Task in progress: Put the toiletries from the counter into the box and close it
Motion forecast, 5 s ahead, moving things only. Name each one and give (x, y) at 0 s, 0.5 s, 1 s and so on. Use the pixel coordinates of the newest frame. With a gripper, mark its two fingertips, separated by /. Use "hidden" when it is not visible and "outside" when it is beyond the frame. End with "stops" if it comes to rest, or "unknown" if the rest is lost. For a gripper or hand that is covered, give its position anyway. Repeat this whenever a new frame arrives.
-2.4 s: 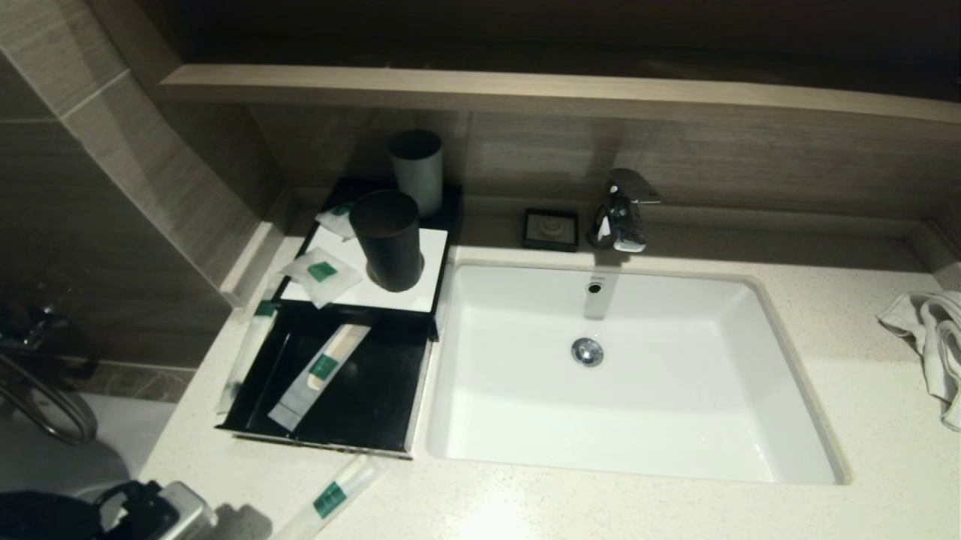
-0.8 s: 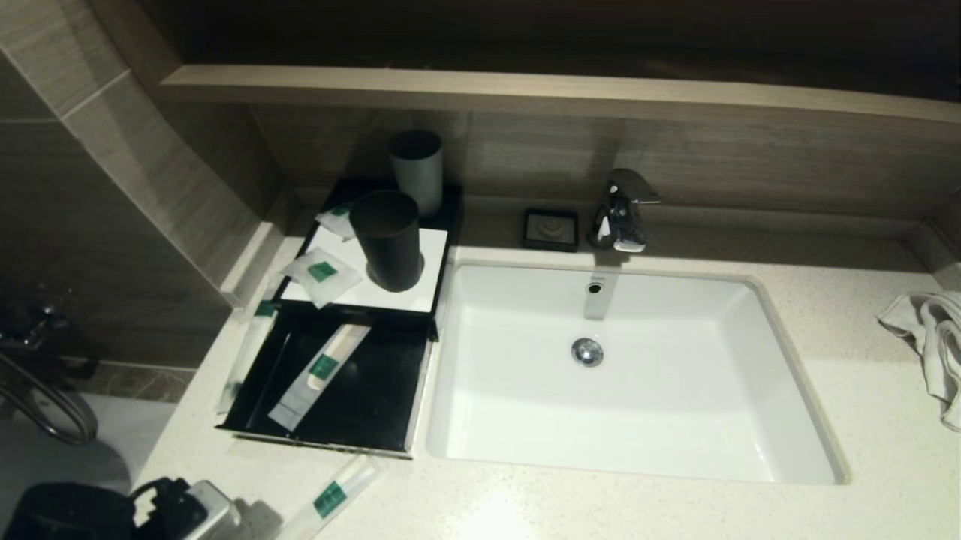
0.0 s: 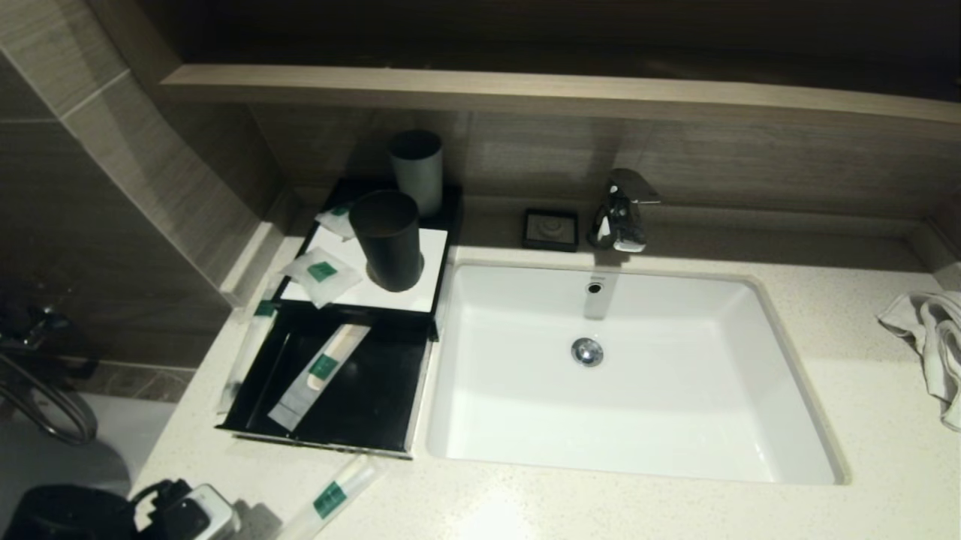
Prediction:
white toothbrush packet with green label: (320, 507) (320, 507) (320, 507) (320, 507) (318, 505) (317, 502) (314, 499) (300, 496) (277, 479) (252, 445) (247, 421)
robot's left gripper: outside outside outside outside outside outside outside outside outside (164, 529)/(166, 530) (163, 490)/(165, 491)

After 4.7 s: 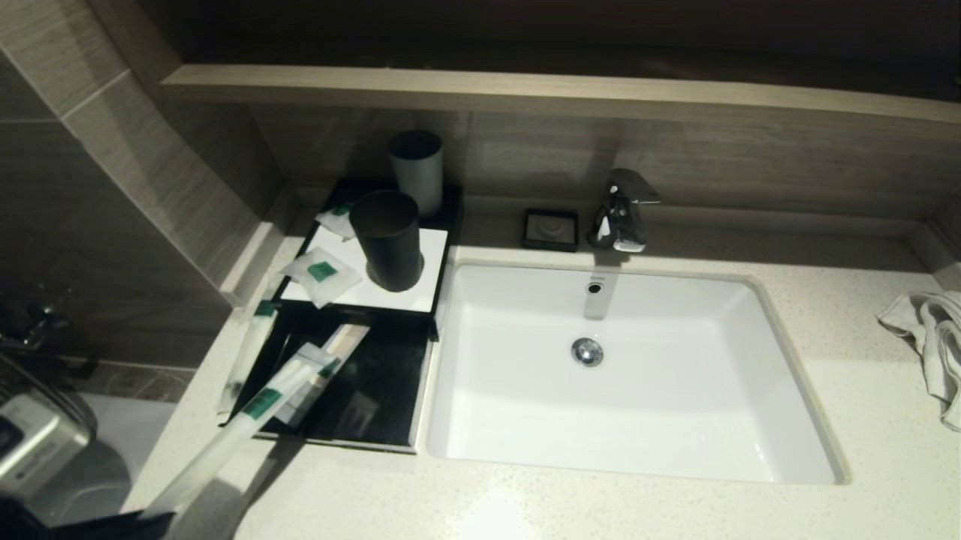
white toothbrush packet with green label: (242, 429) (252, 413) (272, 394) (297, 376) (306, 367) stops
robot's left gripper: (160, 512)/(162, 514) (177, 483)/(179, 483) (225, 447)/(227, 448) (265, 416)/(267, 416) (285, 396)/(286, 397) (295, 384)/(297, 384) (284, 380)/(314, 381) (259, 369)/(325, 371) (215, 352)/(302, 351) (190, 344)/(257, 342) (187, 331)/(190, 331)

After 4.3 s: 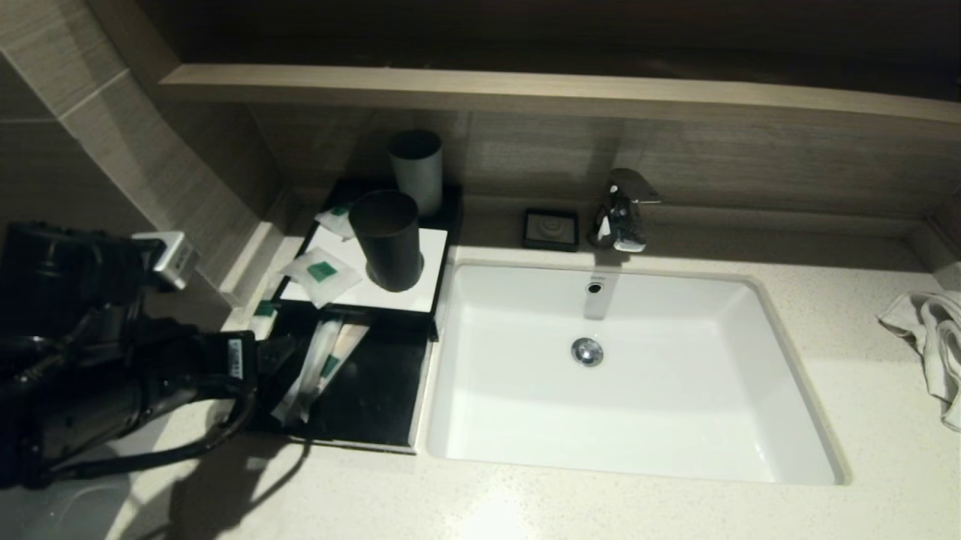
robot's left gripper: (193, 345)/(286, 342) (193, 341)/(220, 339) (167, 333)/(170, 332) (167, 350)/(169, 350) (184, 344)/(187, 344) (192, 351)/(194, 350) (191, 357)/(193, 357) (195, 366)/(197, 366) (198, 366)/(200, 366) (203, 365)/(205, 364) (208, 361)/(210, 361)

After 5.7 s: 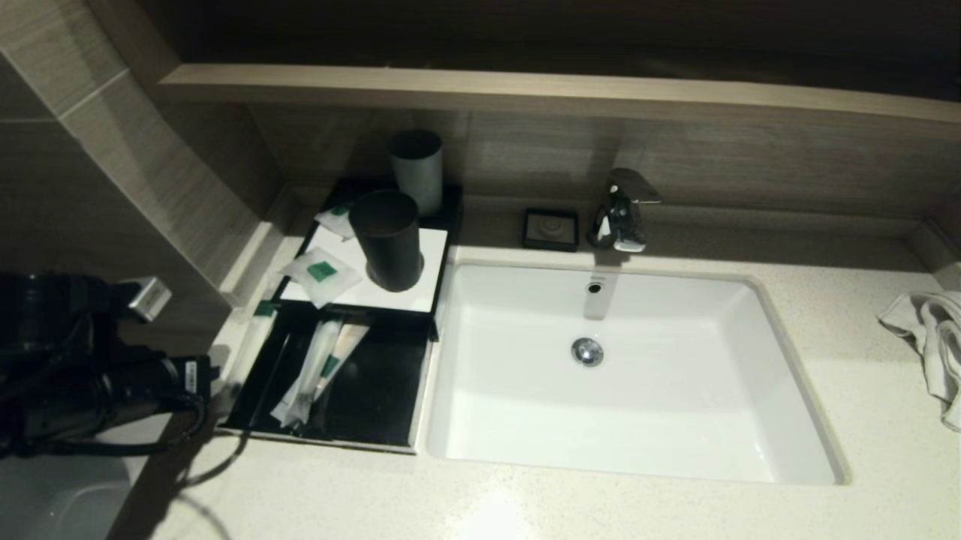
robot's left gripper: (209, 374)/(210, 374) (182, 370)/(223, 368) (164, 376)/(233, 373) (140, 380)/(220, 376) (145, 386)/(227, 387) (154, 387)/(234, 390) (156, 392)/(235, 397) (156, 395)/(235, 399) (161, 396)/(231, 400) (196, 408)/(197, 408) (201, 415)/(203, 415)

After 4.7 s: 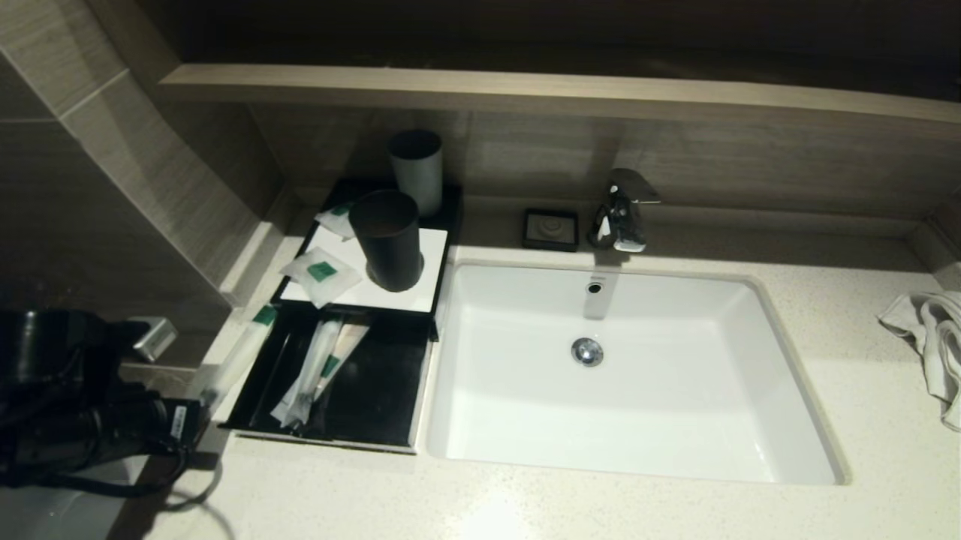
robot's left gripper: (197, 414)/(199, 415) (205, 424)/(207, 424) (204, 442)/(206, 442) (191, 412)/(206, 414) (177, 402)/(230, 413) (166, 401)/(233, 413) (155, 401)/(231, 412) (156, 389)/(233, 400) (158, 389)/(235, 400) stops

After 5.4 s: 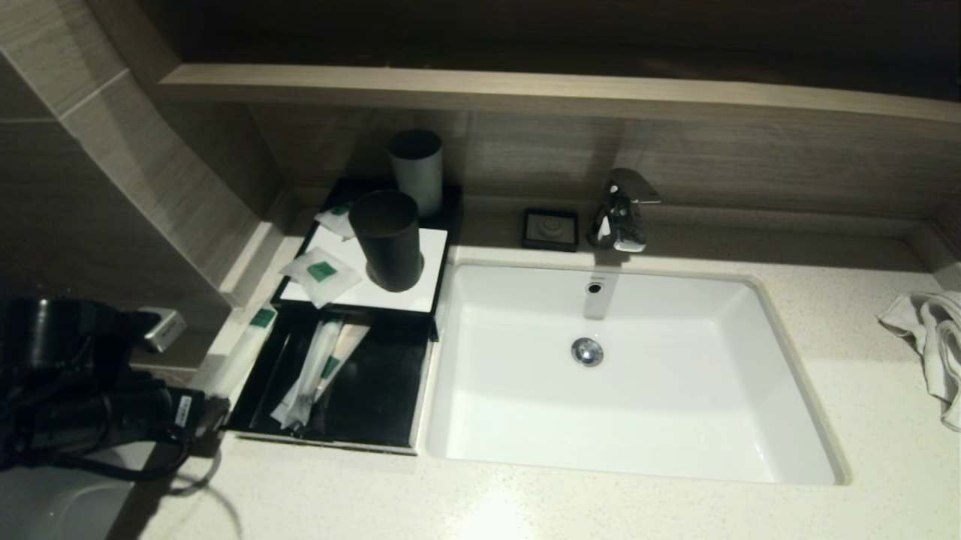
white toothbrush packet with green label: (243, 353) (232, 341) (227, 329) (224, 313) (219, 297) (190, 296) (159, 329) (181, 369) (232, 384) (263, 364) (285, 355)
robot's left gripper: (175, 400)/(219, 407) (194, 401)/(196, 402) (183, 379)/(185, 379) (165, 351)/(167, 351) (148, 325)/(150, 325) (107, 321)/(110, 321) (48, 355)/(51, 356) (61, 404)/(63, 405) (130, 409)/(132, 410) (176, 377)/(178, 378) (216, 372)/(218, 372)

